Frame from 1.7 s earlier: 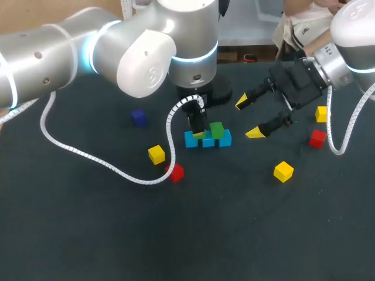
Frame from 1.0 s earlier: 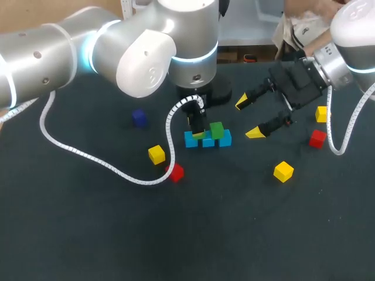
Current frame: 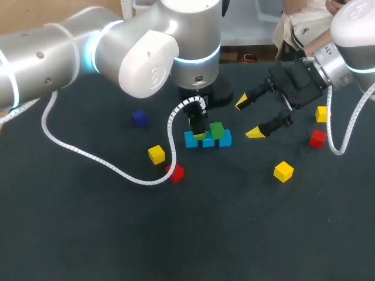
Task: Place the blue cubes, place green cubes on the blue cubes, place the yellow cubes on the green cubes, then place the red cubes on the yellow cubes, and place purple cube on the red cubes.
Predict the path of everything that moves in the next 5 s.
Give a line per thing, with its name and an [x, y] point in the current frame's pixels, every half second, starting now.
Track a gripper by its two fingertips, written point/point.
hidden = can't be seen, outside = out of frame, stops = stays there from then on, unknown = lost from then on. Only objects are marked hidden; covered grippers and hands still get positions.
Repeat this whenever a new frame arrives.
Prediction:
robot's left gripper: [194, 125]/[197, 134] [191, 116]/[200, 142] [194, 121]/[198, 135] [196, 122]/[199, 134] [197, 123]/[199, 133] [195, 120]/[200, 138] [197, 124]/[199, 132] [196, 124]/[199, 133] stops

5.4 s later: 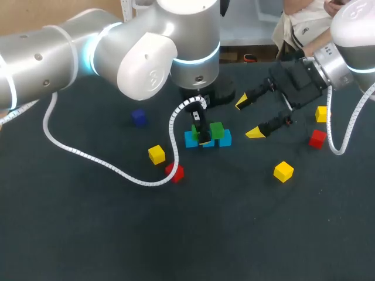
robot's left gripper: [195, 115]/[203, 141] [189, 109]/[197, 137] [187, 138]/[190, 149] [188, 148]/[188, 148] [194, 150]/[194, 150] [179, 133]/[182, 148] [171, 116]/[174, 146] [161, 118]/[164, 142] [165, 112]/[167, 136] stops

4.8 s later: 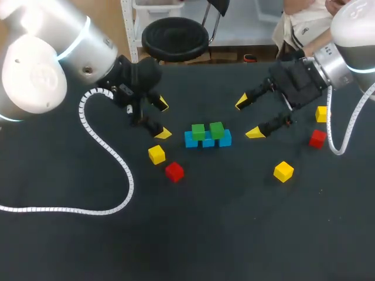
yellow cube: [284, 172] [284, 172] [284, 172] [284, 172] [284, 172] [284, 172] [284, 172] [284, 172] [267, 155] [251, 138] [235, 121]
robot's right gripper: [248, 135]/[238, 108] [252, 137]/[241, 111] [286, 157]/[266, 132] [310, 172]/[287, 142] [300, 181]/[275, 154] [299, 185]/[274, 160] [299, 185]/[277, 161] [290, 179]/[276, 163] [282, 169]/[275, 160] [267, 144]/[264, 135] [235, 122]/[232, 113]

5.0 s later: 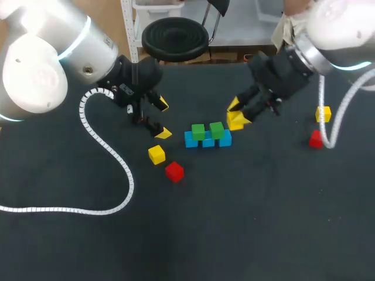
yellow cube: [235, 121] [228, 119] [221, 118] [214, 117] [208, 118] [206, 122] stops
robot's right gripper: [235, 122]/[232, 113] [227, 116]/[224, 108] [222, 115]/[219, 107] [212, 117]/[210, 109] [205, 119]/[205, 110] [203, 124]/[203, 115] stops

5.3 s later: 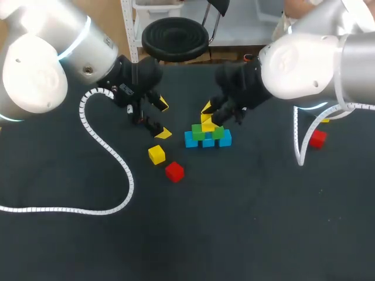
robot's right gripper: [206, 124]/[205, 115] [206, 125]/[205, 116] [206, 128]/[206, 116] [208, 134]/[206, 107] [212, 135]/[208, 108] [211, 127]/[208, 108] [209, 133]/[204, 106] [209, 130]/[204, 104] [209, 129]/[205, 102] [208, 127]/[204, 100] [216, 122]/[212, 95]

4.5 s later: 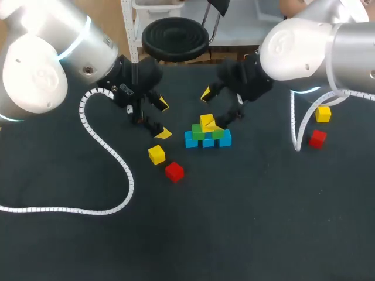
robot's right gripper: [208, 127]/[204, 100] [216, 122]/[212, 95] [240, 125]/[237, 96] [262, 130]/[260, 100] [271, 131]/[268, 100] [271, 131]/[268, 100] [271, 130]/[269, 100] [321, 139]/[325, 108] [372, 148]/outside outside [365, 127]/[362, 96]

